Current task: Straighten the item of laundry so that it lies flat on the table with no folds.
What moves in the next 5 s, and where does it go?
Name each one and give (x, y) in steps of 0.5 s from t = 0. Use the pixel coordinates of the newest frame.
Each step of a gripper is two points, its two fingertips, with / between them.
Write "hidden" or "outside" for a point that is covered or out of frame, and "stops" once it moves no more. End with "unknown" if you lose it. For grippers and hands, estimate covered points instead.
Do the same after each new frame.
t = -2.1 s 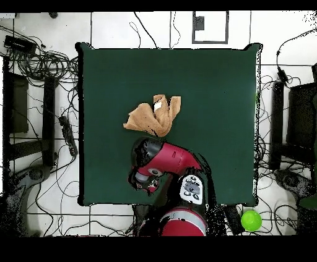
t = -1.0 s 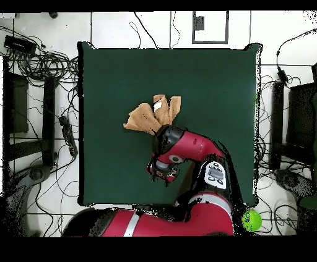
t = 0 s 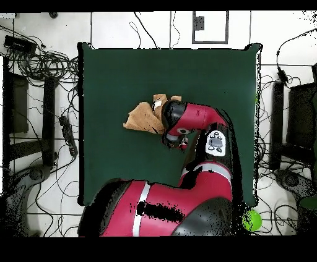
gripper: (173, 152)/(182, 155) (175, 142)/(184, 144) (175, 142)/(184, 143) (175, 141)/(184, 143) (175, 138)/(184, 140) (175, 126)/(184, 127) (178, 115)/(187, 117) (175, 112)/(185, 114) (163, 108)/(173, 110) (153, 106)/(163, 106) (146, 109)/(156, 109)

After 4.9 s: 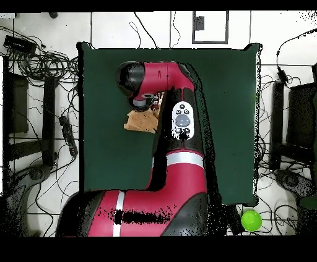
gripper: (147, 108)/(156, 108) (146, 111)/(156, 111) (147, 110)/(157, 110) (147, 110)/(156, 111) (146, 110)/(156, 111) (151, 111)/(151, 111) (151, 111)/(151, 111) (148, 114)/(148, 114) (146, 114)/(146, 114) (154, 112)/(154, 112) (166, 117)/(166, 117)

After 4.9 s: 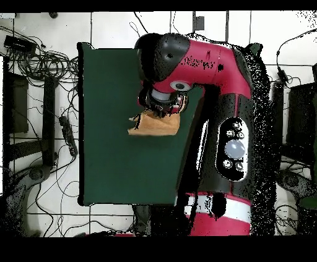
gripper: (162, 114)/(162, 114) (177, 125)/(177, 125) (187, 128)/(187, 128) (188, 125)/(188, 125) (189, 119)/(189, 119) (188, 115)/(189, 116) (183, 115)/(196, 119) (184, 112)/(196, 115) (184, 111)/(196, 113) (182, 112)/(194, 114) (180, 112)/(191, 114)

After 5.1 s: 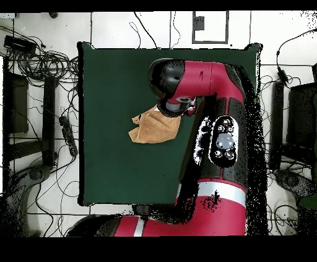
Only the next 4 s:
gripper: (180, 113)/(190, 114) (178, 115)/(188, 116) (172, 113)/(181, 115) (153, 116)/(160, 122) (142, 115)/(142, 124) (154, 128)/(152, 137) (176, 135)/(174, 145) (184, 131)/(182, 141) (183, 128)/(180, 138)

